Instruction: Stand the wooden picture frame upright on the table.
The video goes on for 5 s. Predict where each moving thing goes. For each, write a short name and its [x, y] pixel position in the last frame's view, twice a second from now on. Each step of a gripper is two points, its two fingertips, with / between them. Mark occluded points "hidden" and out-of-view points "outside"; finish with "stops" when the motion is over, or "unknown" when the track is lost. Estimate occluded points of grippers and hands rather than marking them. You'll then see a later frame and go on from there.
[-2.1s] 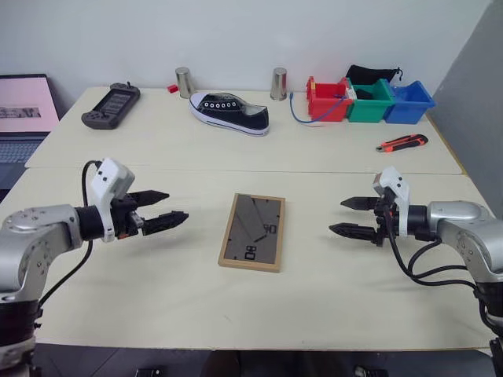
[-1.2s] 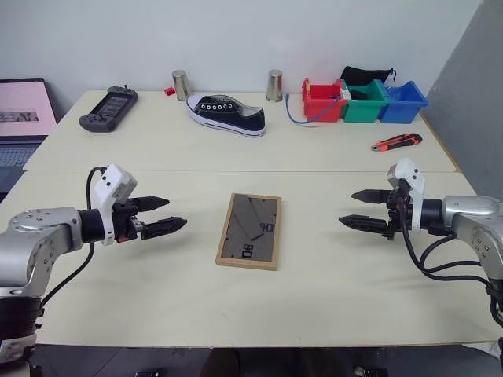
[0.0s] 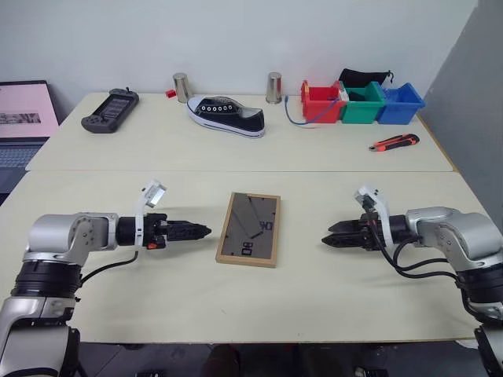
wooden picture frame: [249, 230] [249, 230] [249, 230] [249, 229] [246, 225] [248, 222] [249, 220] [250, 215] [257, 205] [263, 201] [266, 202]
left gripper: [206, 229]/[211, 231] [215, 232]/[221, 230] [221, 239]/[228, 237] [226, 241]/[234, 240] [230, 242]/[238, 240] [236, 242]/[243, 241] [242, 243]/[248, 241] [247, 240]/[253, 238] [255, 232]/[260, 230] [261, 228]/[266, 227] [264, 231]/[268, 229]
right gripper: [328, 229]/[321, 240] [308, 239]/[305, 242] [293, 241]/[290, 242] [277, 239]/[275, 241] [274, 239]/[272, 241] [275, 240]/[272, 242] [275, 241]/[273, 243] [281, 230]/[279, 234] [289, 186]/[287, 197] [280, 173]/[275, 187] [266, 177]/[260, 192]

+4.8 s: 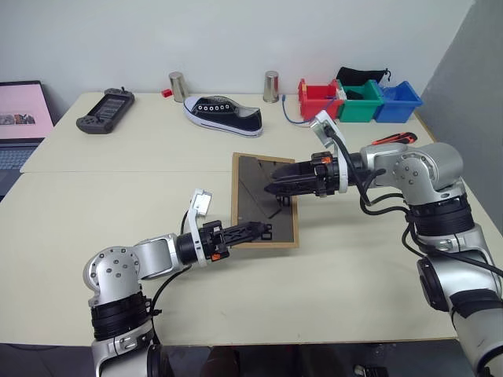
wooden picture frame: [265, 201] [266, 204] [266, 205] [265, 206] [267, 209] [265, 197] [263, 180] [263, 175] [265, 182] stops
left gripper: [263, 229]/[268, 228] [264, 232]/[269, 231] [263, 233]/[268, 232] [264, 235]/[269, 233] [262, 234]/[266, 231] [261, 219]/[265, 215] [261, 201]/[264, 196] [263, 196]/[266, 189] [265, 203]/[268, 197] [263, 203]/[266, 196] [263, 213]/[270, 197]
right gripper: [270, 175]/[264, 188] [259, 181]/[255, 197] [270, 177]/[263, 193] [264, 183]/[259, 200] [278, 190]/[276, 207] [289, 188]/[288, 209] [297, 184]/[296, 210] [301, 181]/[300, 210] [289, 187]/[292, 211] [279, 195]/[283, 207] [278, 198]/[282, 205]

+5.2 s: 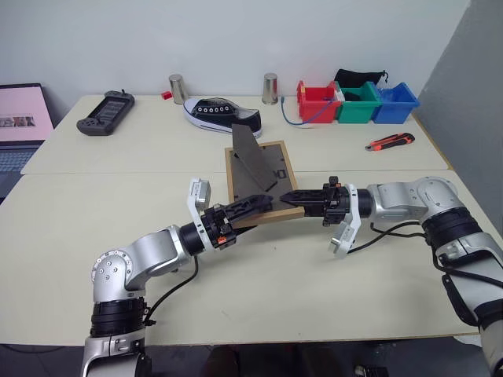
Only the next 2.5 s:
wooden picture frame: [263, 182] [287, 172] [285, 165] [273, 187] [272, 194] [272, 201]
left gripper: [265, 221]/[273, 199] [231, 207]/[242, 208] [195, 178]/[218, 193] [199, 191]/[218, 207] [198, 193]/[218, 212] [198, 195]/[218, 217]
right gripper: [279, 198]/[282, 205] [302, 183]/[303, 192] [302, 157]/[297, 172] [294, 169]/[290, 179] [309, 176]/[306, 191] [324, 184]/[322, 203]

